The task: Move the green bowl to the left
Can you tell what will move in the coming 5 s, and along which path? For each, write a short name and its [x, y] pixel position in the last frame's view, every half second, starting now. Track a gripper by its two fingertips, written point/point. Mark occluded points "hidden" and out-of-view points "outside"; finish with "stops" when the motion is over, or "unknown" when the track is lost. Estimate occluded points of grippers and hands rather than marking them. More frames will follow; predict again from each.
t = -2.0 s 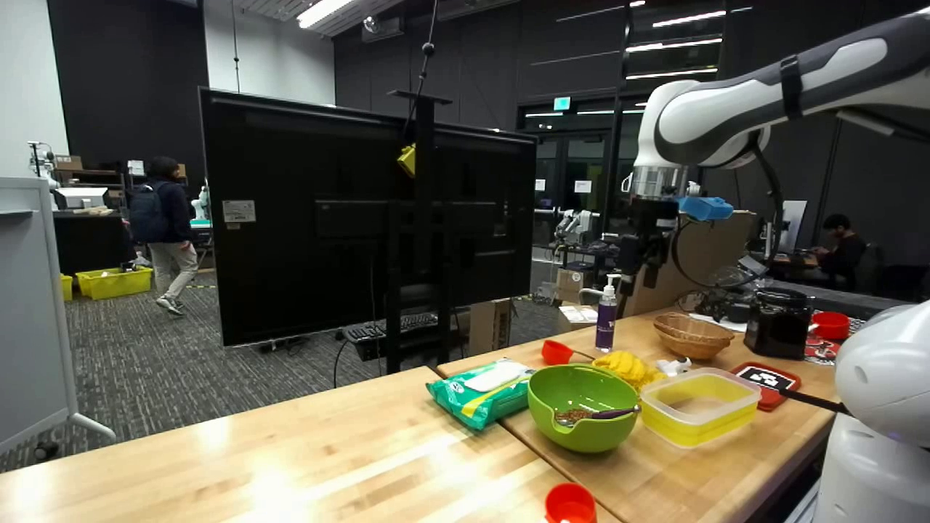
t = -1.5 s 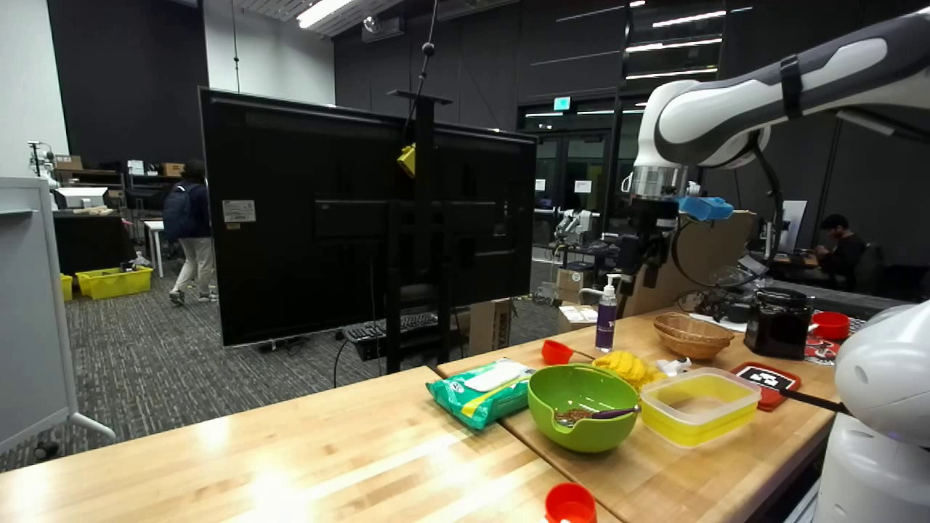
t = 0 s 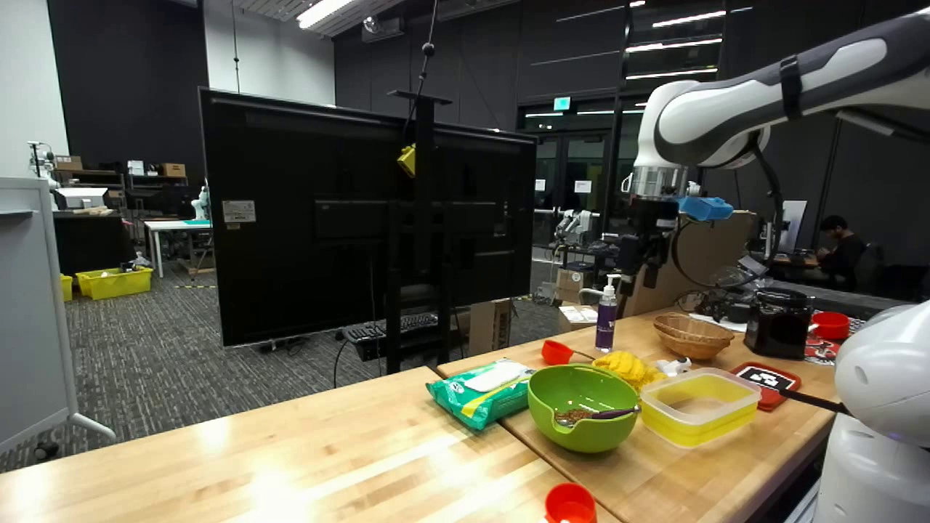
gripper: [647, 288]/[626, 295] [648, 299]/[627, 306] [644, 328]/[620, 329] [634, 350]/[607, 351] [627, 368]/[598, 371] [628, 376]/[598, 379] [626, 379]/[596, 382] [622, 378]/[592, 380] [619, 388]/[587, 388] [610, 396]/[590, 395] [598, 393]/[595, 393]

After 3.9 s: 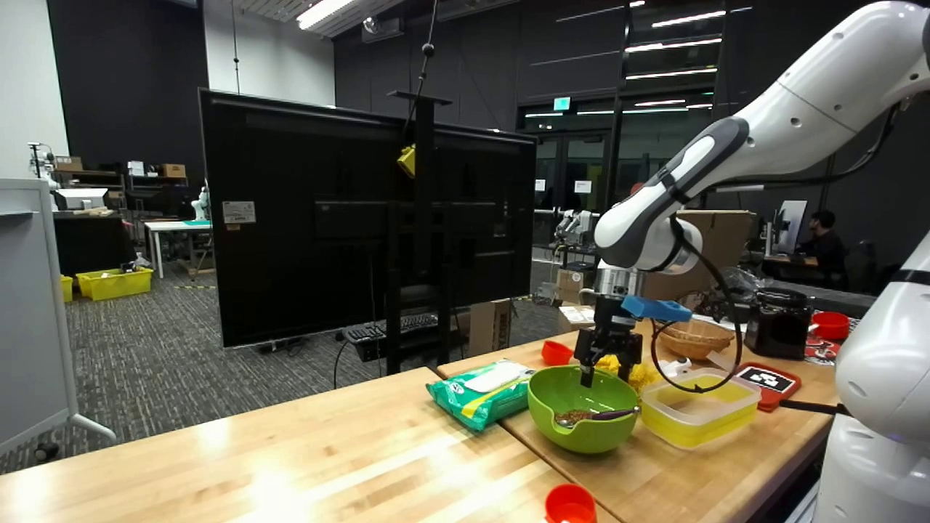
green bowl: [584, 408] [577, 407] [570, 405] [562, 401] [553, 386] [543, 374] [529, 365] [513, 360] [493, 361] [467, 374] [443, 389]
purple spoon: [597, 415] [592, 411] [586, 407] [579, 401] [570, 385] [561, 373] [551, 363] [537, 356] [519, 356] [494, 369] [470, 383]
gripper: [620, 386]/[588, 386] [613, 394]/[588, 394] [601, 394]/[595, 394] [594, 391]/[591, 391] [583, 378]/[580, 378] [572, 364]/[569, 364] [556, 354]/[553, 355] [536, 341]/[534, 342] [516, 346]/[514, 346] [491, 357]/[489, 357] [467, 375]/[465, 375]

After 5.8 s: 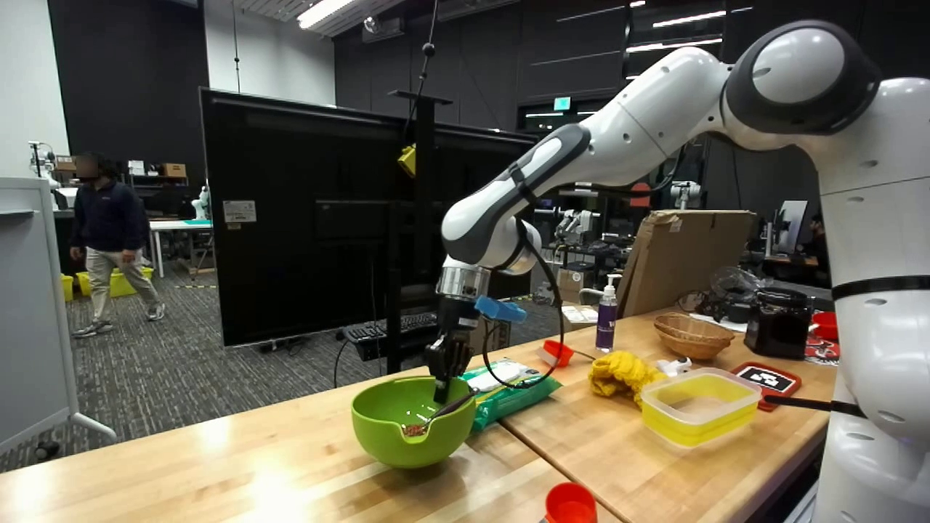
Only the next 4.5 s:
green bowl: [413, 420] [403, 418] [392, 415] stops
purple spoon: [439, 415] [424, 418] [410, 420] stops
gripper: [443, 401]/[441, 402] [427, 394]/[424, 395] [426, 396]/[422, 398] [436, 394]/[417, 401] [446, 380]/[416, 389] [480, 351]/[450, 359] [543, 311]/[511, 319] [611, 295]/[578, 303] [669, 283]/[633, 285] [717, 271]/[682, 269]

